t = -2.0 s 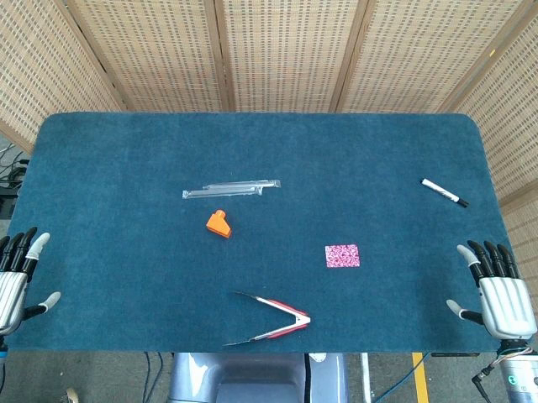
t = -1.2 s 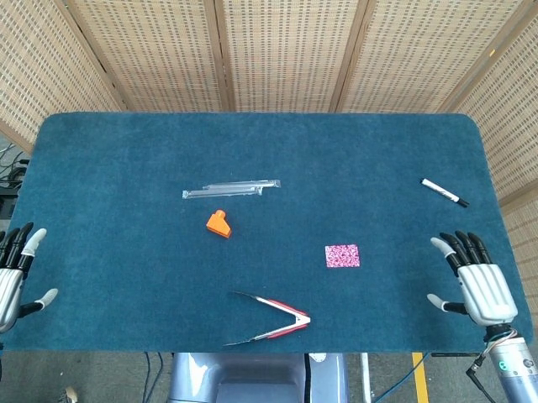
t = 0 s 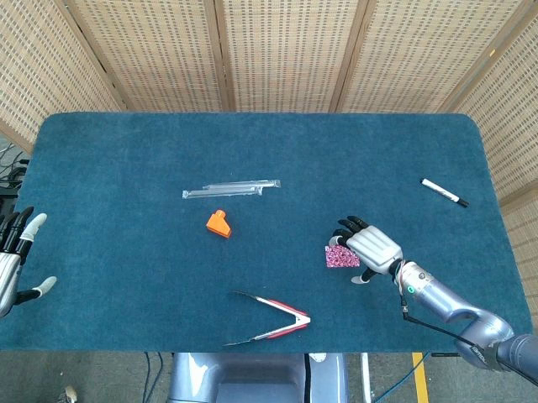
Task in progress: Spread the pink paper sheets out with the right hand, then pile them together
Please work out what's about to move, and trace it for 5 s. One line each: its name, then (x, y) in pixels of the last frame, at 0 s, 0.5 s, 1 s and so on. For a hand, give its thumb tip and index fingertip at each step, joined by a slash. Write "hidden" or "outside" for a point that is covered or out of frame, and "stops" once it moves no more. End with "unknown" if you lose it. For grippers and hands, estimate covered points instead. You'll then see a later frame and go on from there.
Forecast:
pink patterned paper sheet: (342, 256) (342, 256) (342, 256) (343, 254) (346, 249) (347, 247) (347, 247) (347, 244) (345, 234) stops
right robot hand: (352, 280)/(330, 244) (360, 290)/(339, 256) (365, 290)/(342, 257) (369, 286)/(345, 255) (372, 276)/(348, 247) (372, 273)/(348, 243) (376, 281)/(353, 249) (376, 279)/(353, 249) (373, 267)/(350, 237) (370, 265)/(347, 234) (371, 270)/(347, 240)

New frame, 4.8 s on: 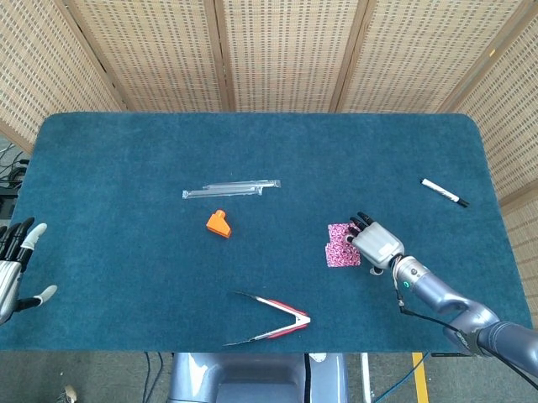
pink patterned paper sheet: (343, 254) (343, 254) (343, 254) (343, 254) (346, 253) (353, 251) (370, 248) (377, 247) (380, 246) (385, 244) (388, 243)
right robot hand: (371, 271)/(346, 240) (371, 269)/(348, 239) (369, 266)/(346, 236) (368, 279)/(343, 249) (370, 287)/(344, 258) (378, 287)/(352, 258) (396, 287)/(370, 255) (397, 283)/(373, 252) (398, 280)/(375, 249) (401, 278)/(379, 246) (384, 262)/(370, 231)

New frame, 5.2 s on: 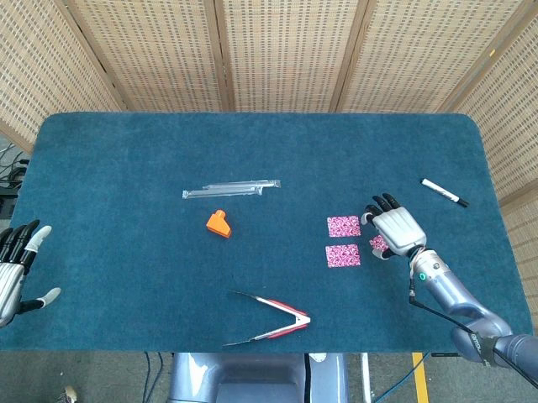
left robot hand: (59, 289)/(50, 227) (52, 290)/(40, 227) (45, 293)/(31, 230) stops
right robot hand: (373, 252)/(363, 222) (356, 243)/(348, 215) (351, 244)/(345, 219) (351, 245)/(344, 219) (352, 237)/(347, 212) (352, 235)/(347, 211) (353, 238)/(348, 214) stops

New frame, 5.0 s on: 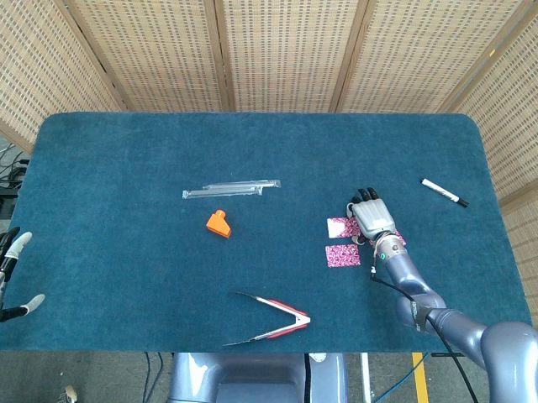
pink patterned paper sheet: (344, 228) (343, 226) (353, 240) (372, 238) (389, 238) stops
left robot hand: (44, 296)/(31, 233) (45, 295)/(32, 233) (42, 296)/(28, 234) (42, 298)/(28, 235) (41, 299)/(25, 237) stops
right robot hand: (353, 238)/(349, 217) (353, 236)/(348, 215) (366, 249)/(356, 227) (388, 248)/(377, 225) (402, 247)/(393, 225) (404, 249)/(393, 225) (398, 252)/(386, 224) (382, 257)/(369, 227) (359, 266)/(346, 235) (349, 266)/(337, 236) (350, 267)/(337, 238)

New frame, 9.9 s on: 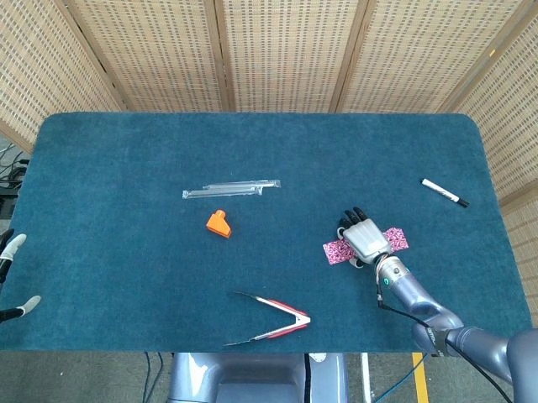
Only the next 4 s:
pink patterned paper sheet: (340, 251) (341, 250) (354, 240) (380, 237) (389, 240) stops
right robot hand: (351, 260)/(341, 238) (351, 260)/(342, 238) (365, 250)/(355, 227) (390, 248)/(381, 224) (400, 250)/(392, 228) (401, 250)/(392, 224) (398, 243)/(391, 209) (415, 244)/(415, 205) (435, 258)/(440, 221)

